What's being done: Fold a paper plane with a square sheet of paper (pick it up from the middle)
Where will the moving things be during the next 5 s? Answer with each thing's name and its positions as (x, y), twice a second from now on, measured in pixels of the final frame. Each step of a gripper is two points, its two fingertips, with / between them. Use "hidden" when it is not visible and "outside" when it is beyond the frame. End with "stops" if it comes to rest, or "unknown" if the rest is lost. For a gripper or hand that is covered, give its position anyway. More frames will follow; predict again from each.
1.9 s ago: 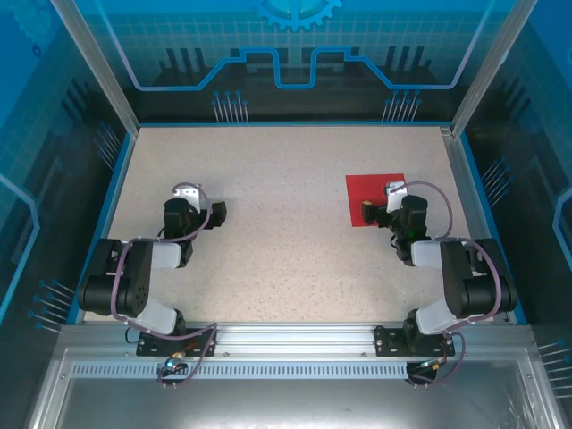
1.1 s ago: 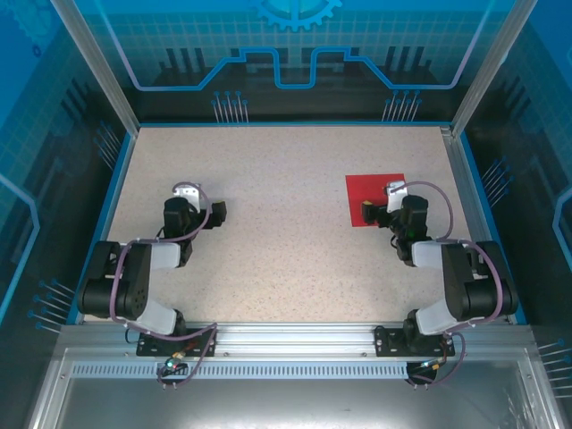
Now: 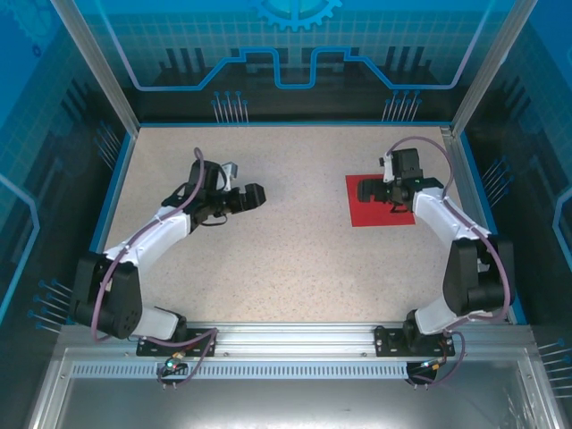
red square paper sheet: (379, 199) (379, 199) (379, 199) (379, 199) (379, 199) (379, 199) (378, 199) (374, 200) (339, 211) (305, 222) (295, 226)
robot's left gripper: (239, 203)/(263, 196) (255, 209)/(279, 203) (255, 208)/(279, 202) (254, 213)/(278, 207) (253, 219)/(277, 213) (254, 220)/(278, 214) (254, 222)/(278, 216) (253, 227)/(276, 221) (251, 229)/(275, 224) (240, 230)/(264, 225) (228, 236)/(252, 229)
robot's right gripper: (363, 192)/(393, 192) (363, 197)/(391, 198) (358, 197)/(386, 196) (349, 201)/(376, 199) (344, 199)/(371, 197) (369, 197)/(396, 205) (360, 201)/(386, 208) (348, 203)/(373, 208) (326, 210)/(352, 214) (288, 228)/(314, 231) (271, 228)/(297, 225)

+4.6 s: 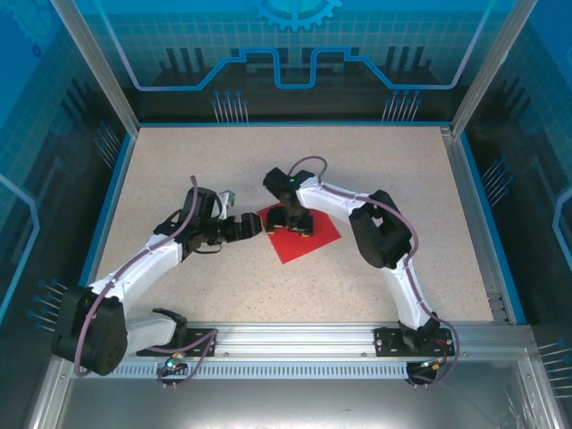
robot's left gripper: (236, 232)/(260, 226) (228, 236)/(252, 229) (224, 239)/(249, 231) (222, 243)/(247, 234) (221, 246)/(246, 237) (225, 248)/(249, 239) (226, 247)/(251, 238) stops
robot's right gripper: (275, 233)/(301, 235) (274, 226)/(300, 217) (277, 229)/(301, 215) (279, 231)/(303, 218) (286, 227)/(313, 222) (296, 228)/(325, 229) (293, 230)/(321, 228) (293, 231)/(318, 224) (292, 223)/(320, 219) (287, 226)/(315, 225) (289, 231)/(316, 229)

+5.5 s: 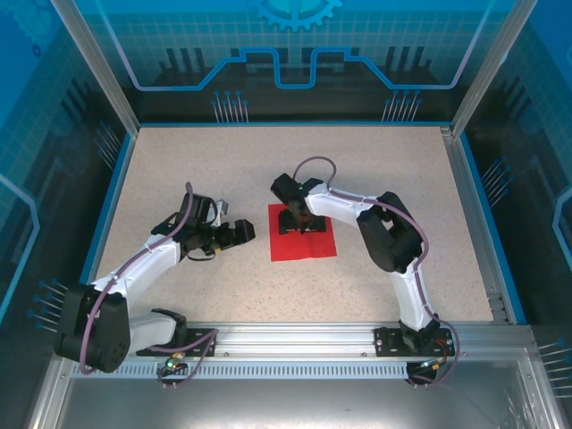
red square paper sheet: (302, 231) (302, 231) (302, 231) (302, 230) (301, 229) (299, 226) (286, 220) (278, 224) (289, 235) (293, 241) (293, 240)
robot's left gripper: (228, 244)/(252, 235) (228, 244)/(252, 235) (228, 244)/(252, 235) (228, 244)/(252, 235) (228, 244)/(253, 236) (228, 244)/(253, 236) (222, 243)/(246, 232) (226, 229)/(249, 219) (252, 235)/(275, 226) (265, 234)/(279, 227) (275, 240)/(282, 236)
robot's right gripper: (289, 231)/(315, 230) (289, 230)/(314, 229) (286, 230)/(312, 228) (286, 231)/(310, 229) (291, 229)/(307, 228) (294, 226)/(302, 225) (278, 219)/(284, 219) (278, 222)/(283, 224) (295, 236)/(300, 239) stops

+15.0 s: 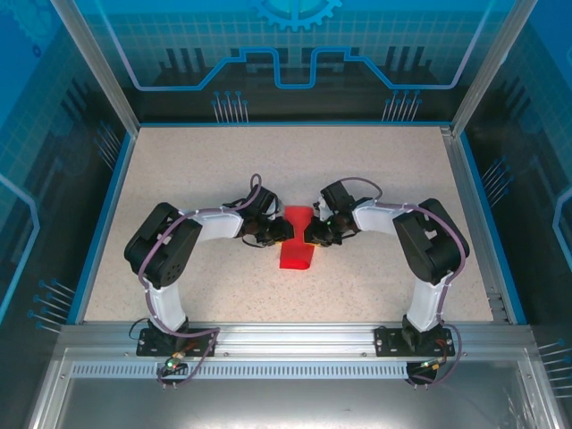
robot's right gripper: (306, 242)/(309, 243) (302, 234)/(305, 235) (304, 235)/(307, 236) (311, 233)/(313, 234) (305, 229)/(308, 230) (306, 228)/(308, 229) (311, 221)/(314, 222) (306, 221)/(308, 221) (305, 221)/(308, 222) (306, 215)/(309, 216) (308, 211)/(310, 212)

